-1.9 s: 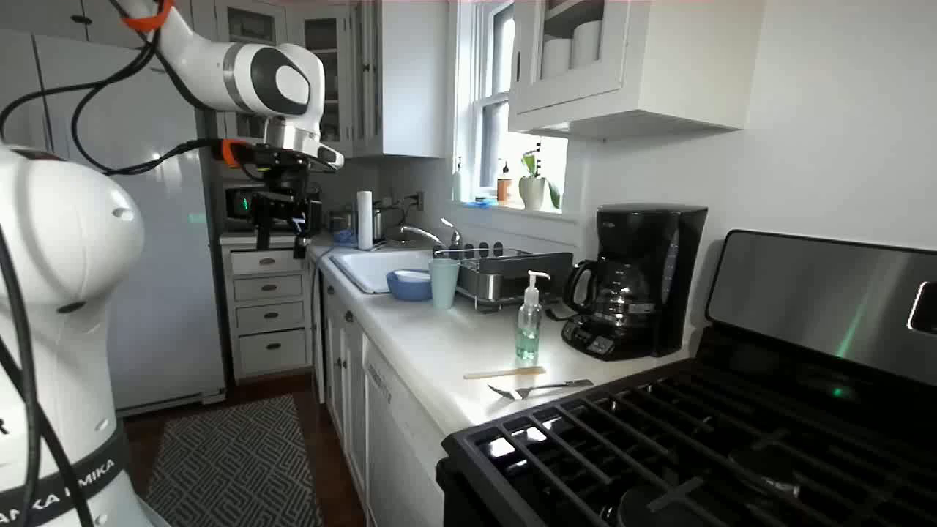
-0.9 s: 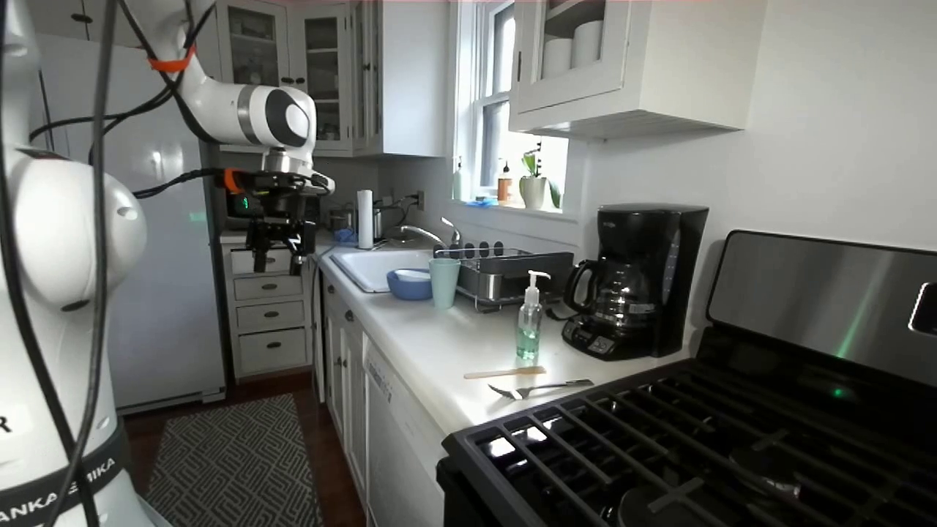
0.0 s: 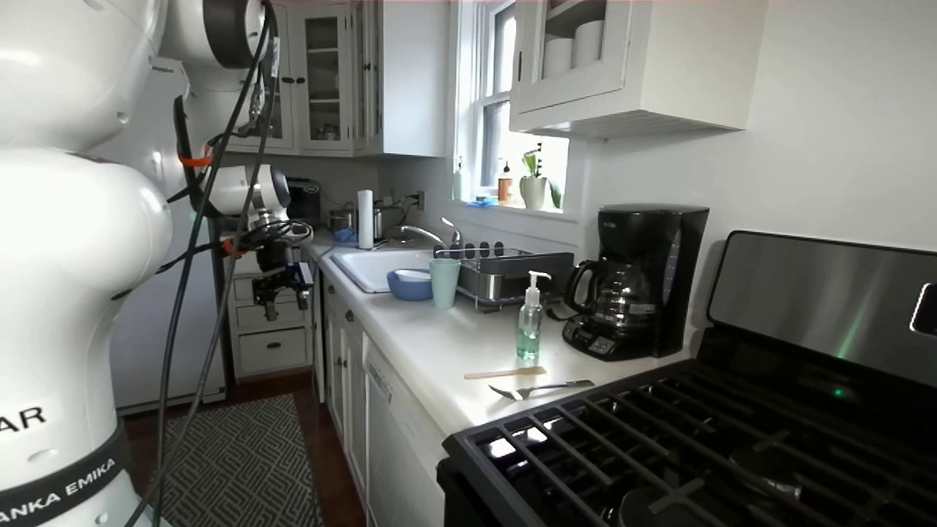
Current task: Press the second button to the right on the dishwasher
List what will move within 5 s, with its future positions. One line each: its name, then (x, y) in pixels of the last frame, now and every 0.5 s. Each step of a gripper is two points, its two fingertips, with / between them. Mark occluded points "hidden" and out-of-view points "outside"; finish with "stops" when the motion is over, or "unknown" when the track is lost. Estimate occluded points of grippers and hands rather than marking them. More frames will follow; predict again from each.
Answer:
gripper: (304, 309)/(276, 319) (309, 308)/(281, 319) (338, 333)/(313, 347) (331, 360)/(319, 369) (335, 371)/(335, 371) (352, 382)/(352, 382) (353, 384)/(353, 384) (362, 396)/(362, 396) (368, 393)/(368, 393) (372, 390)/(372, 391) (378, 392)/(378, 392)

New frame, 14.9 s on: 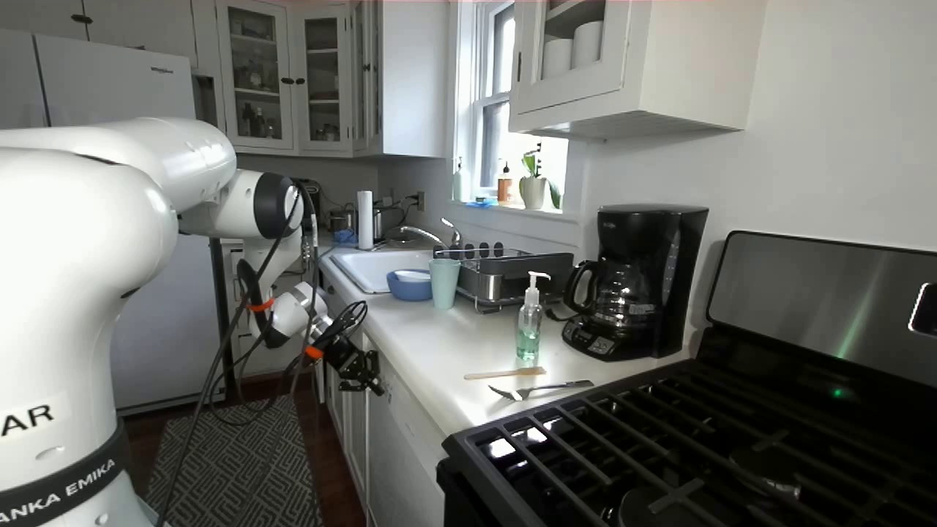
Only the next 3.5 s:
gripper: (383, 390)/(382, 391) (383, 389)/(383, 389) (383, 388)/(383, 389) (380, 392)/(379, 392) (369, 396)/(369, 397) (318, 394)/(318, 395) (303, 362)/(303, 362) (298, 317)/(298, 317)

